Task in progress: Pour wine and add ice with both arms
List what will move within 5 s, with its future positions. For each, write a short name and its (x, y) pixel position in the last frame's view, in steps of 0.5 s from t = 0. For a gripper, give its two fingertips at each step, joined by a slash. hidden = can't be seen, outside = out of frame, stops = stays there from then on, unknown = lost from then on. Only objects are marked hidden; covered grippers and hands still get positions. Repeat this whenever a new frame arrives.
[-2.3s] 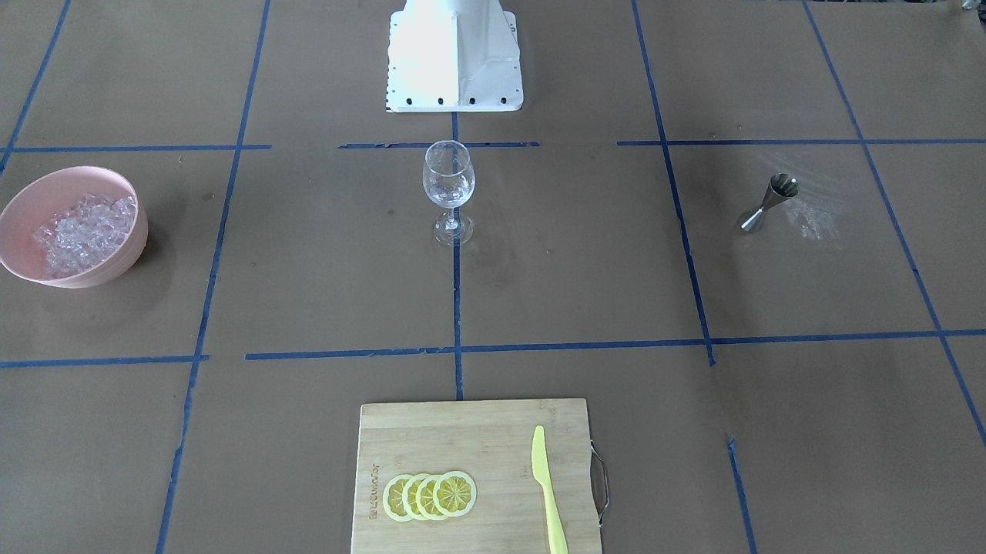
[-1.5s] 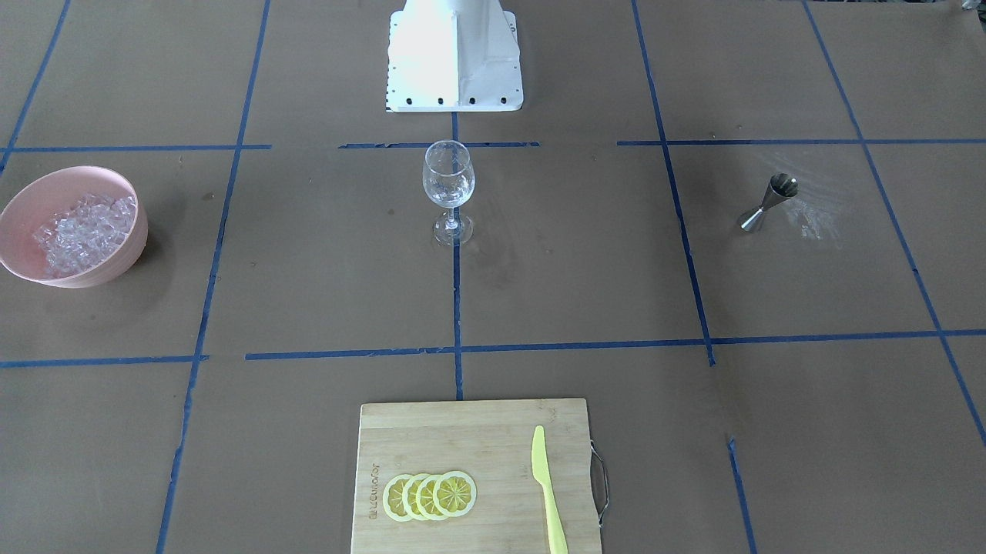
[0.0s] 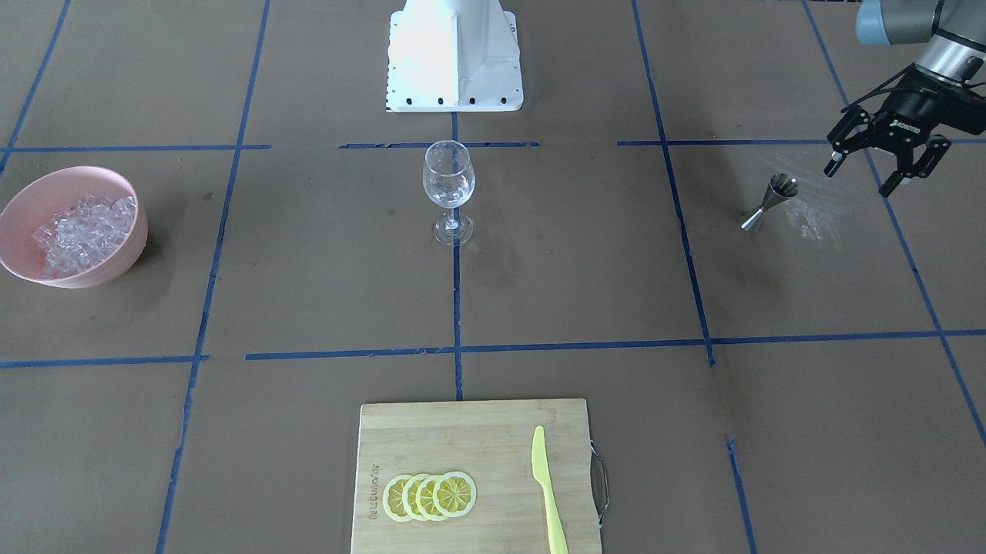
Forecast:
robot's left gripper: (873, 186)/(822, 166) (843, 162)/(797, 139) (799, 169)/(755, 153) (786, 184)/(739, 172) (790, 200)/(740, 193) (788, 216)/(738, 213) (795, 219)/(752, 218) (781, 217)/(746, 215) (772, 216)/(746, 215) (775, 215)/(749, 213) (774, 215)/(756, 214)

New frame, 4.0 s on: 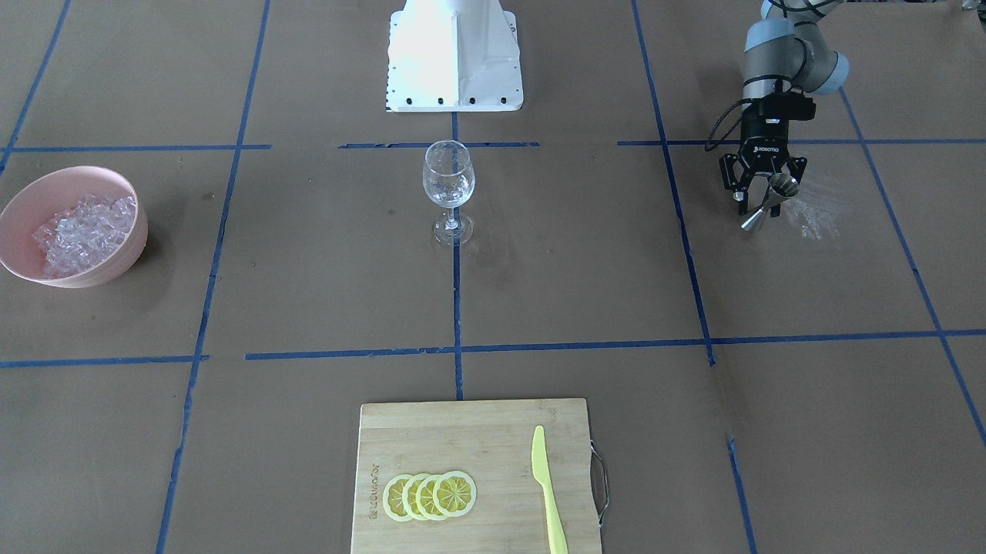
steel jigger: (769, 202) (766, 200) (763, 198) (760, 196) (684, 175) (615, 163) (548, 152) (527, 152) (509, 153) (498, 156) (495, 160)
robot's left gripper: (772, 216)/(746, 215) (775, 215)/(749, 213) (774, 215)/(756, 214) (761, 211)/(749, 210) (688, 192)/(675, 189) (600, 179)/(587, 175) (552, 169)/(538, 166) (530, 165)/(517, 164) (514, 170)/(504, 171) (503, 170)/(495, 171) (501, 174)/(495, 177)

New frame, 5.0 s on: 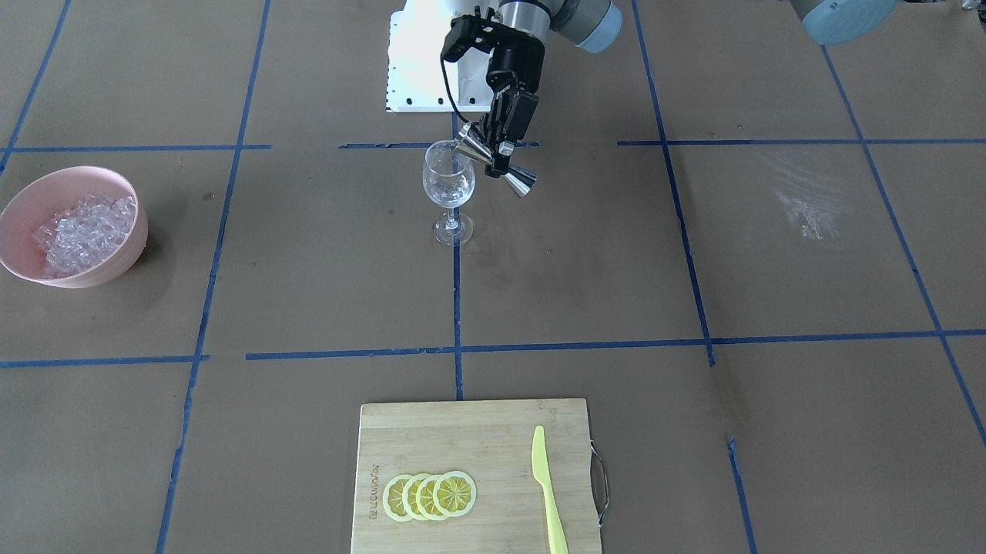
steel jigger: (495, 160) (495, 161) (496, 161) (496, 162) (513, 155) (531, 148) (574, 152) (643, 169) (712, 185) (729, 191) (746, 197)
robot's left gripper: (501, 174)/(495, 176) (503, 177)/(499, 181) (501, 175)/(500, 179) (501, 175)/(502, 179) (498, 165)/(498, 170) (524, 161)/(515, 164) (579, 168)/(566, 167) (653, 185)/(639, 182) (712, 201)/(700, 199) (731, 211)/(719, 209) (751, 214)/(739, 211)

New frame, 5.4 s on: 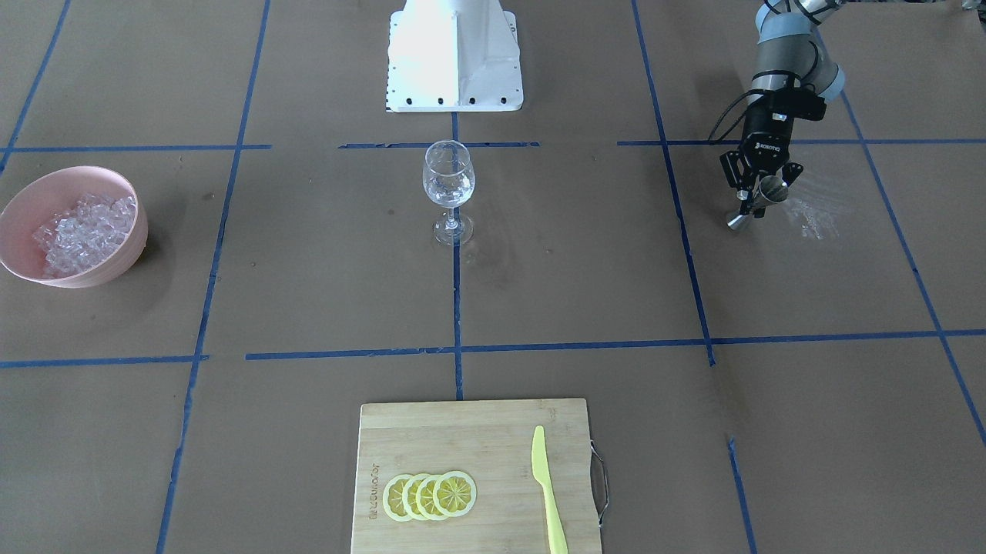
robot's left gripper: (757, 217)/(745, 215) (758, 218)/(747, 216) (759, 218)/(748, 216) (759, 219)/(748, 217) (762, 220)/(746, 217) (774, 217)/(739, 210) (782, 195)/(744, 182) (840, 187)/(799, 170) (920, 229)/(869, 211) (951, 240)/(888, 221) (952, 239)/(889, 222)
robot's right gripper: outside outside outside outside outside outside outside outside (31, 225)/outside (68, 209)/(8, 216) (87, 216)/(31, 222)

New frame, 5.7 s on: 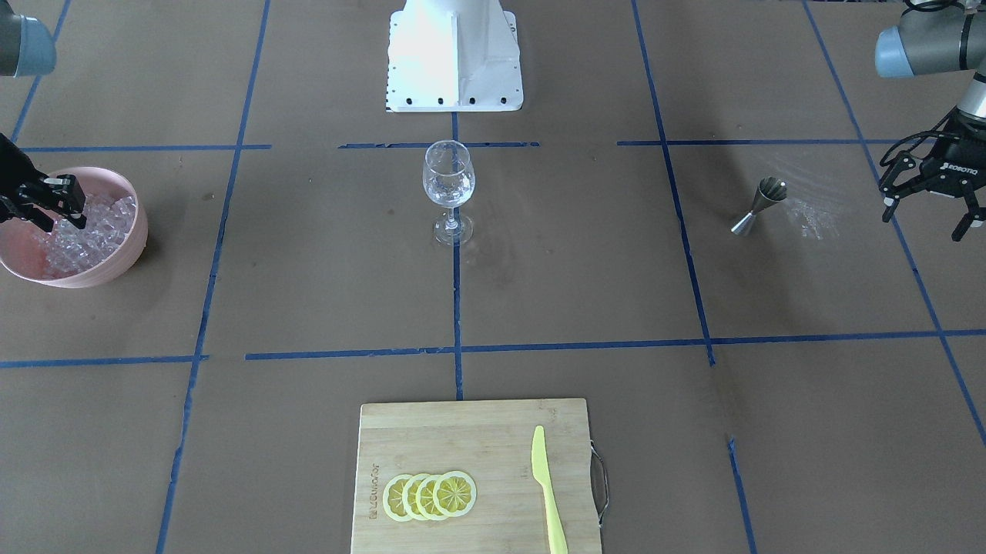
clear ice cube: (72, 226) (72, 226) (76, 227) (121, 220) (270, 189) (418, 158) (456, 156) (451, 174) (448, 186) stops
robot's right gripper: (83, 223)/(47, 227) (78, 225)/(56, 227) (78, 219)/(63, 221) (117, 228)/(103, 229) (319, 211)/(306, 209) (463, 158)/(450, 156) (471, 145)/(457, 143) (470, 152)/(439, 145) (430, 164)/(381, 154) (304, 206)/(248, 198) (147, 240)/(80, 236)

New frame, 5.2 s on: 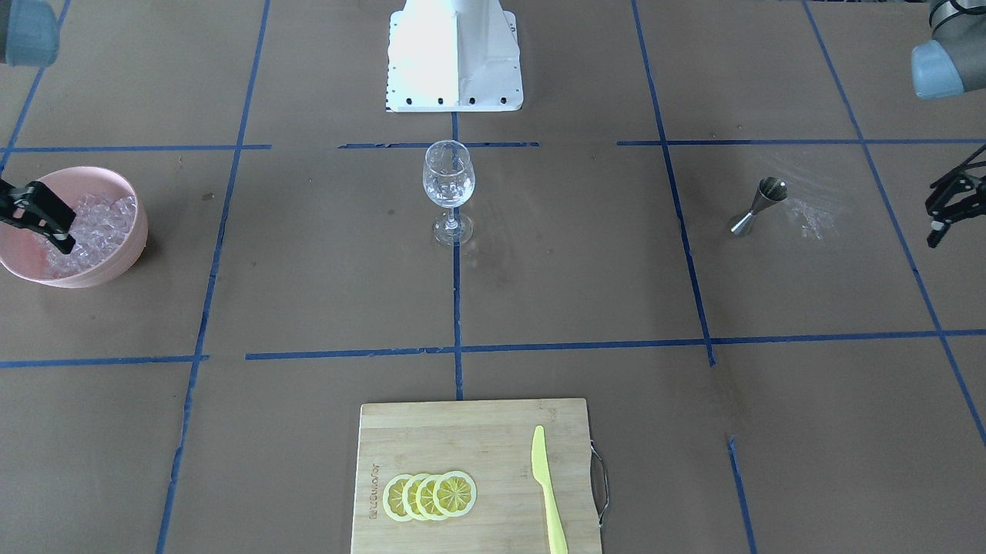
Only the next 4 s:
robot's left gripper: outside/(928, 243) outside outside/(969, 192) outside outside/(966, 176) outside/(967, 180) outside/(972, 193) stops
robot's right gripper: (74, 248)/(2, 247) outside outside outside outside stops

